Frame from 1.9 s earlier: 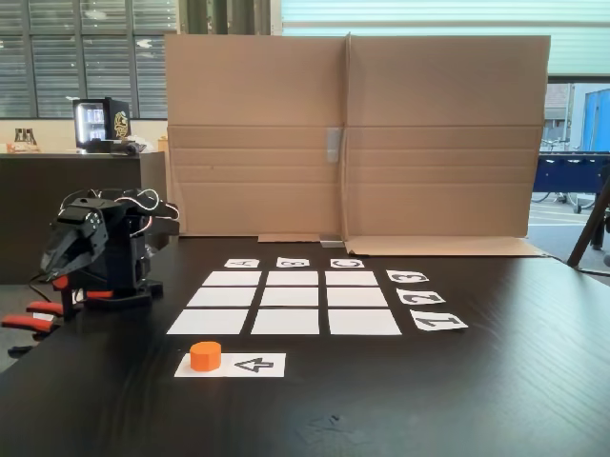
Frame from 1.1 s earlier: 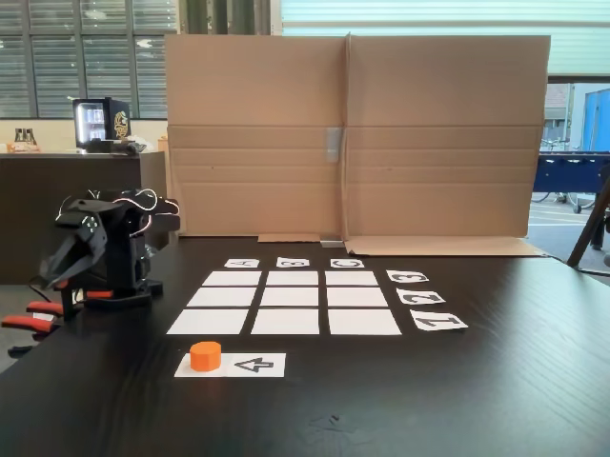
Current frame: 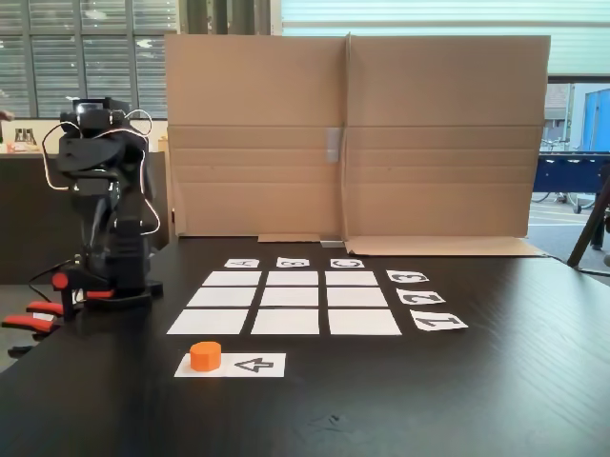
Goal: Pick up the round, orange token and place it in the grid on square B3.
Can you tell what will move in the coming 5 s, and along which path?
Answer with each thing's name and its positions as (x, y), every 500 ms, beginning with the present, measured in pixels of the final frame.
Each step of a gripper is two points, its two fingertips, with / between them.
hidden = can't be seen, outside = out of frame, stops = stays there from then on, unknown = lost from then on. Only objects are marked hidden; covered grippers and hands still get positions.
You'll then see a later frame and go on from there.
round orange token: (205, 356) (205, 356) (205, 356) (205, 356) (205, 356) (205, 356) (205, 356) (206, 340) (220, 265) (263, 219) (291, 211)
gripper: (101, 269)/(94, 267) (114, 272)/(134, 269) (148, 298)/(191, 303) (170, 318)/(218, 331) (185, 333)/(230, 351) (193, 344)/(236, 366) (198, 359)/(218, 369) (200, 359)/(211, 364) (222, 270)/(235, 265) (284, 194)/(294, 186) (287, 218)/(297, 213)

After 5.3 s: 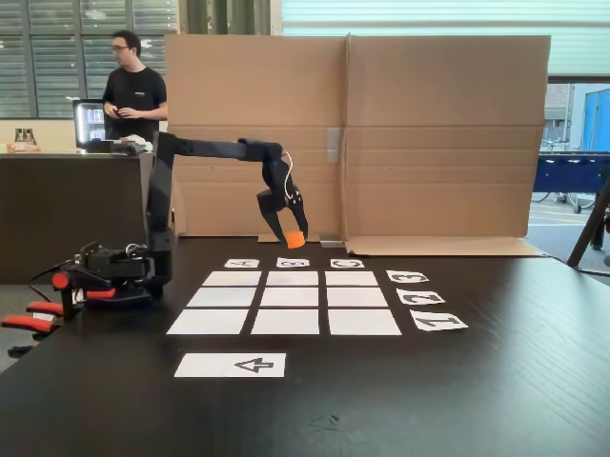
round orange token: (295, 240) (292, 252) (289, 263) (288, 271) stops
gripper: (287, 245)/(298, 242) (279, 261)/(290, 260) (278, 272)/(289, 271) (278, 277)/(297, 275) (279, 267)/(318, 255) (274, 238)/(311, 198) (185, 228)/(189, 163) (33, 277)/(33, 276) stops

